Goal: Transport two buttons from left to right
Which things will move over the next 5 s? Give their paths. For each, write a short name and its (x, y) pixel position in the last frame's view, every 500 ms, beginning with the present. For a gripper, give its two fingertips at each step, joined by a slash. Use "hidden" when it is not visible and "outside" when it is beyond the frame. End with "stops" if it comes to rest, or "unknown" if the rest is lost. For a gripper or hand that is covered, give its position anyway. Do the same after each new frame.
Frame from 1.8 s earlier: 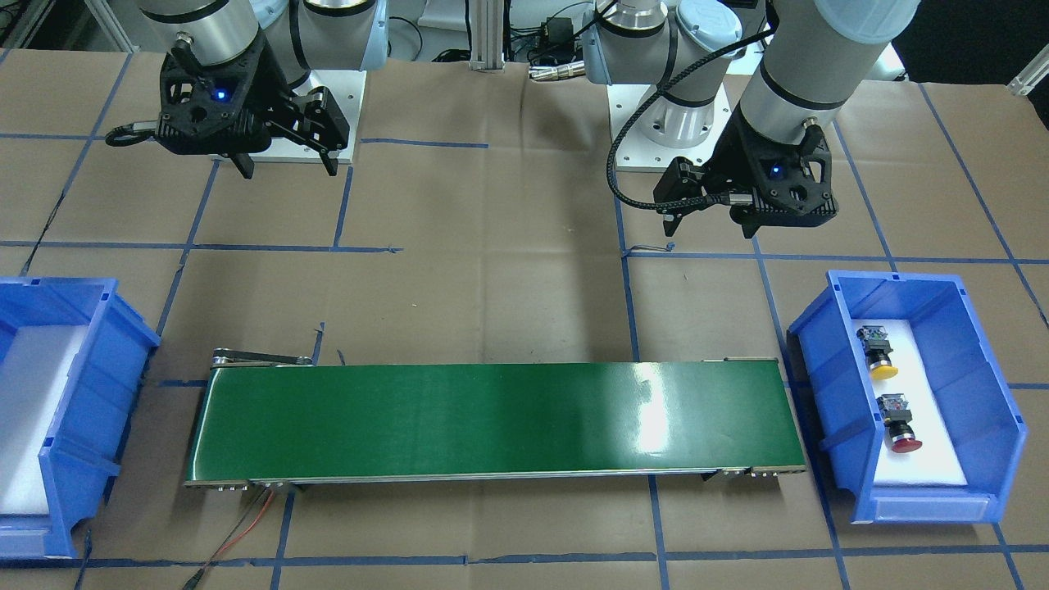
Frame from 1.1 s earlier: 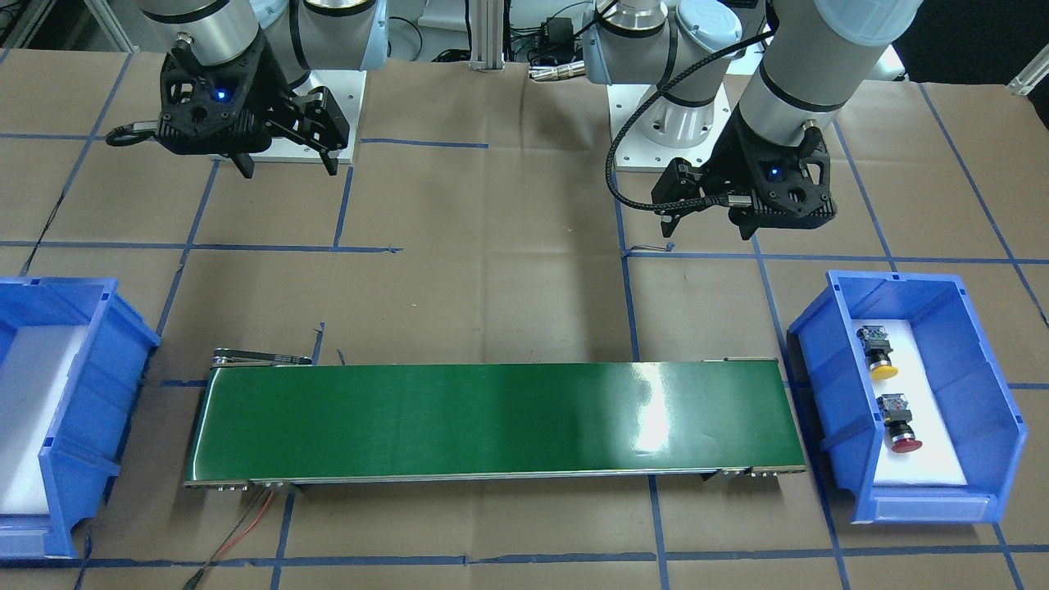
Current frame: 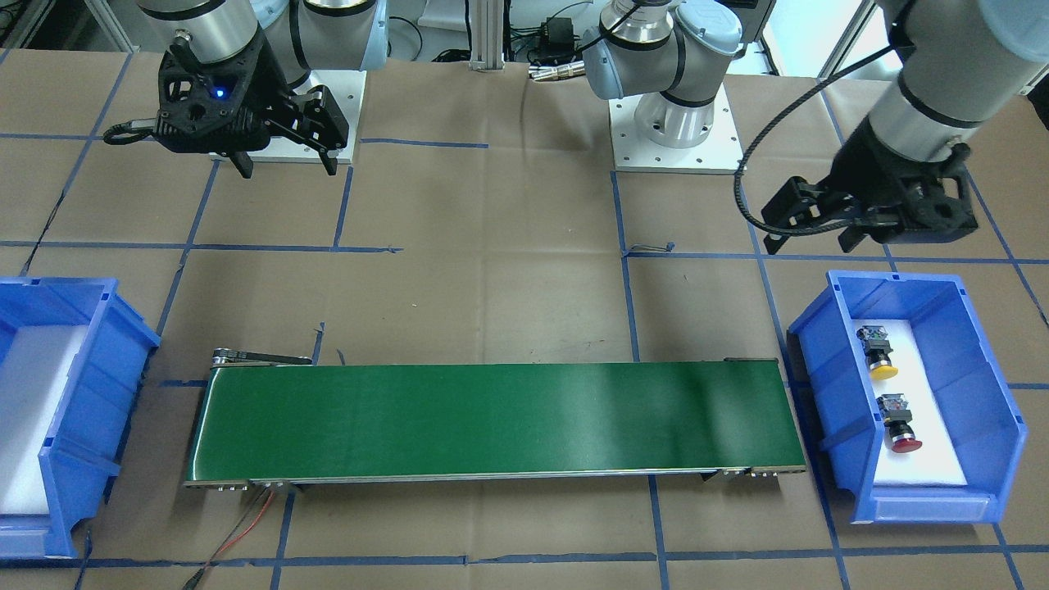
yellow push button: (879, 352) (879, 352) (879, 352) (879, 352) (879, 352) (879, 352) (879, 352) (906, 334) (954, 303) (917, 318) (863, 344)
robot's left gripper: (832, 247)/(764, 249) (929, 250)/(864, 248) (973, 272)/(911, 267) (965, 311)/(906, 306) (933, 339)/(877, 335) (906, 354)/(852, 351) (897, 358)/(851, 355) (894, 358)/(870, 357) (954, 315)/(928, 314) (956, 312)/(928, 312) (838, 347)/(810, 351)

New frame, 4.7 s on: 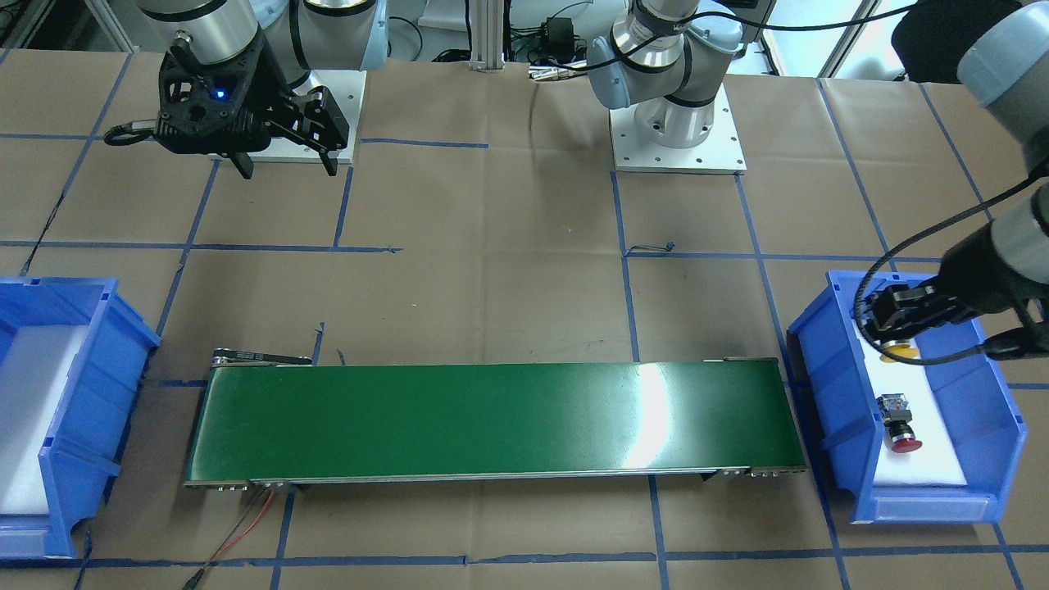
yellow push button: (893, 328) (833, 361) (774, 394) (724, 420) (716, 422) (707, 424) (693, 424) (676, 424) (659, 424) (644, 424) (629, 424)
robot's left gripper: (904, 331)/(876, 332) (793, 376)/(765, 380) (749, 411)/(723, 415) (740, 418)/(714, 422) (762, 417)/(716, 425) (797, 400)/(732, 412) (834, 360)/(763, 371) (903, 356)/(830, 363) (1009, 345)/(940, 344) (1030, 352)/(964, 348) (1013, 384)/(949, 380)

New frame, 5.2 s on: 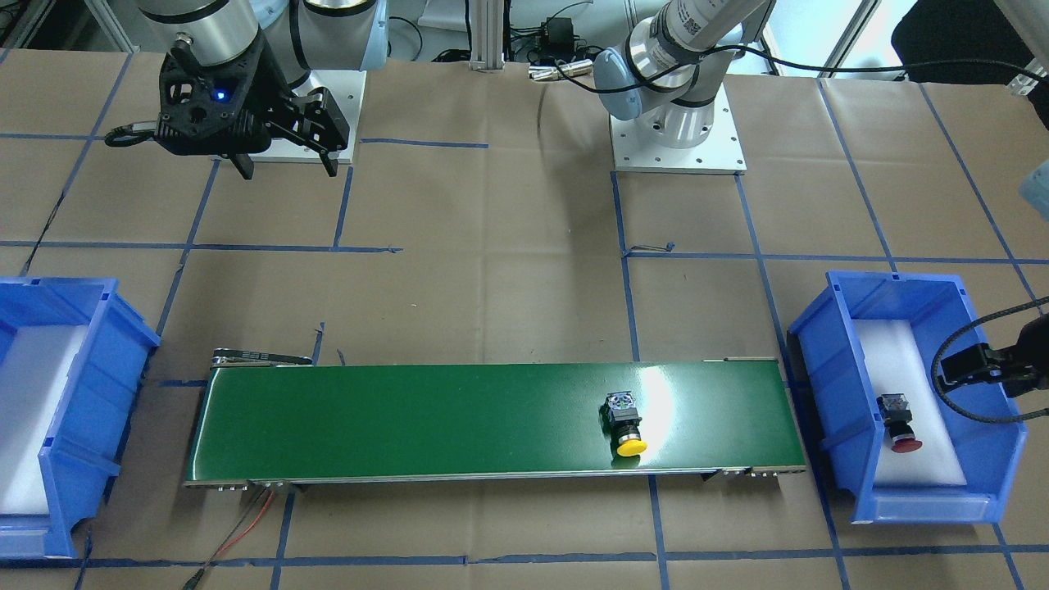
yellow push button: (624, 424) (609, 424) (594, 424) (579, 425) (564, 425) (549, 426) (534, 426) (519, 426) (506, 426) (493, 427) (479, 427)
red push button: (898, 423) (898, 423) (898, 423) (899, 421) (900, 419) (901, 417) (930, 391) (969, 354) (884, 367) (838, 380) (797, 392)
robot's left gripper: (1001, 391)/(938, 388) (962, 404)/(901, 401) (940, 420)/(881, 417) (921, 435)/(862, 432) (911, 435)/(871, 433) (904, 432)/(883, 431) (934, 412)/(913, 411) (976, 367)/(952, 366) (907, 376)/(881, 376) (794, 381)/(769, 382) (768, 386)/(743, 386)
robot's right gripper: (330, 171)/(253, 172) (330, 171)/(253, 173) (330, 171)/(253, 173) (330, 171)/(253, 173) (330, 171)/(253, 173) (330, 171)/(253, 173) (330, 171)/(253, 173) (330, 171)/(253, 173) (331, 177)/(254, 179) (329, 243)/(251, 245) (333, 318)/(257, 319)

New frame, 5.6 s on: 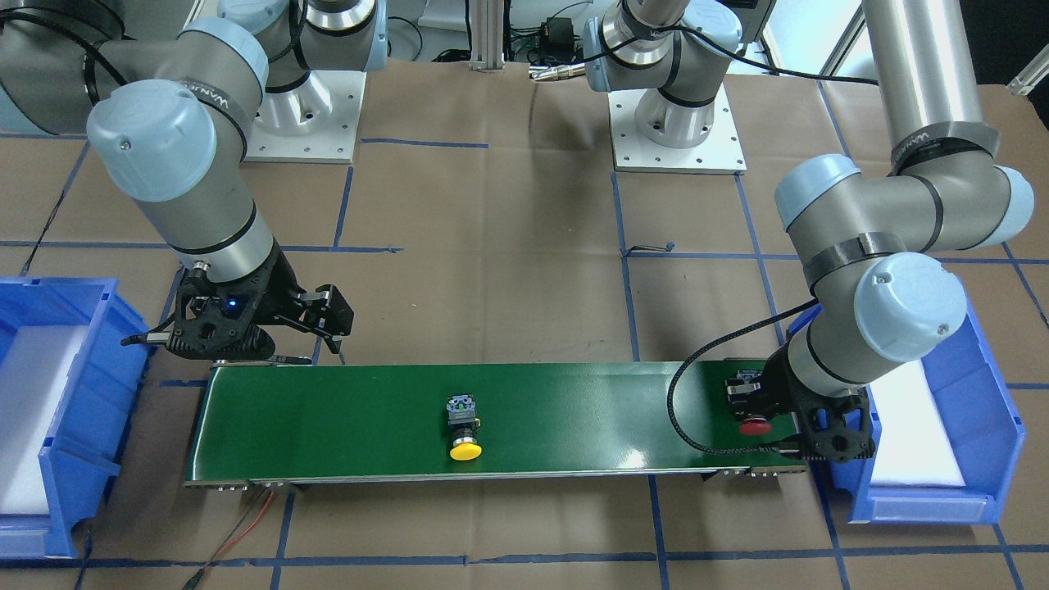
yellow push button: (464, 428) (446, 428) (431, 428) (417, 429) (403, 429) (383, 430) (362, 431) (339, 429) (315, 426) (286, 422) (169, 381)
red push button: (749, 406) (743, 414) (727, 415) (715, 415) (703, 415) (685, 416) (667, 416) (651, 417) (635, 417) (618, 418) (602, 418)
robot's left gripper: (760, 413)/(737, 414) (760, 413)/(735, 414) (798, 408)/(733, 411) (836, 355)/(764, 358) (831, 290)/(754, 294) (784, 263)/(704, 266) (771, 249)/(694, 251) (772, 249)/(695, 251) (776, 251)/(699, 253) (802, 259)/(724, 256) (807, 260)/(729, 257)
robot's right gripper: (332, 347)/(259, 346) (330, 354)/(259, 352) (334, 363)/(265, 361) (336, 381)/(267, 380) (340, 399)/(272, 396) (360, 410)/(294, 408) (371, 417)/(306, 415) (373, 420)/(310, 418) (355, 418)/(324, 417) (304, 404)/(273, 402) (83, 370)/(44, 369)

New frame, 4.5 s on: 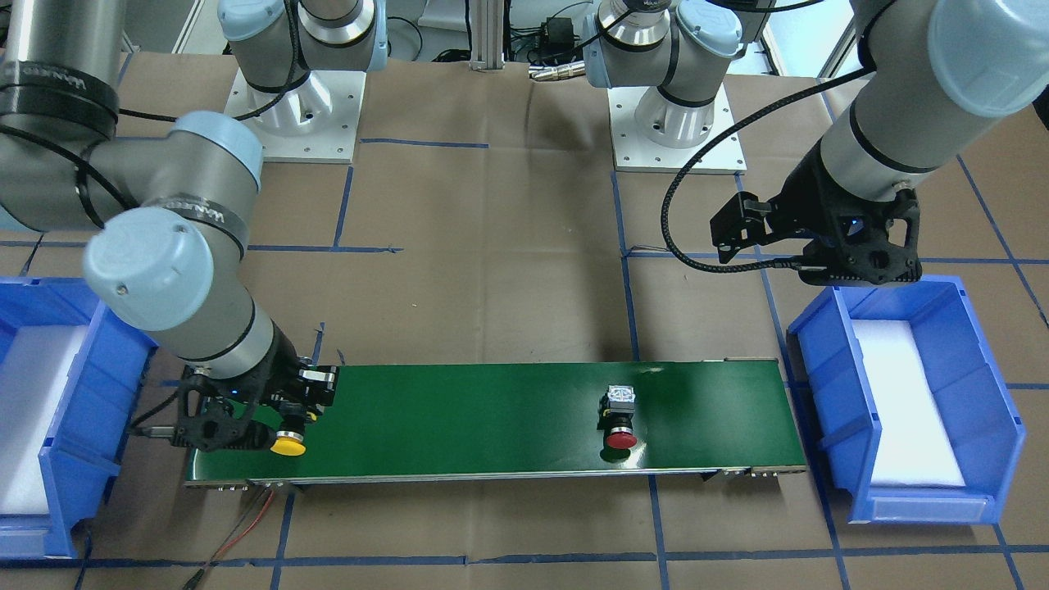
yellow push button: (293, 424) (177, 383) (60, 342) (9, 333) (28, 358) (41, 364) (54, 367) stops
red push button: (620, 418) (603, 418) (586, 418) (570, 418) (555, 419) (539, 420) (524, 420) (506, 420) (489, 421) (471, 421) (454, 421)
robot's left gripper: (801, 259)/(723, 256) (807, 260)/(729, 257) (807, 260)/(729, 257) (807, 260)/(730, 257) (814, 262)/(737, 258) (822, 262)/(745, 258) (820, 261)/(743, 258) (815, 259)/(738, 259) (809, 257)/(733, 259) (787, 251)/(709, 252) (772, 240)/(698, 241)
robot's right gripper: (312, 405)/(281, 404) (97, 373)/(57, 372) (2, 339)/outside (29, 335)/outside (53, 348)/(23, 349) (65, 354)/(36, 356) (75, 351)/(45, 353) (77, 351)/(18, 354) (22, 351)/outside (29, 334)/outside (187, 296)/(102, 294)

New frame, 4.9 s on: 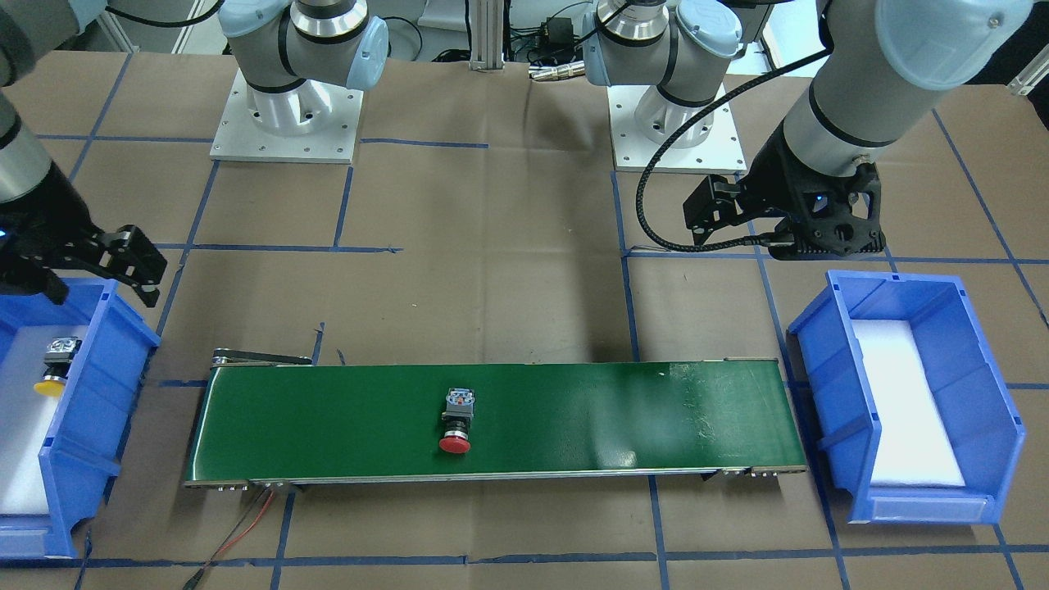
red push button: (457, 421) (441, 421) (425, 421) (407, 422) (386, 422) (366, 423) (350, 422) (335, 422) (319, 421) hidden hidden
robot's left gripper: (774, 239)/(699, 240) (771, 245)/(697, 246) (774, 253)/(699, 254) (774, 255)/(699, 256) (774, 255)/(699, 255) (783, 261)/(708, 256) stops
robot's right gripper: (150, 300)/(65, 297) (277, 296)/(195, 296) (297, 305)/(217, 306) (320, 318)/(244, 321) (336, 360)/(264, 361) (352, 396)/(281, 396) (358, 408)/(289, 408) (359, 420)/(294, 420) (337, 418)/(305, 418) (275, 408)/(240, 408) (51, 411)/(7, 414)

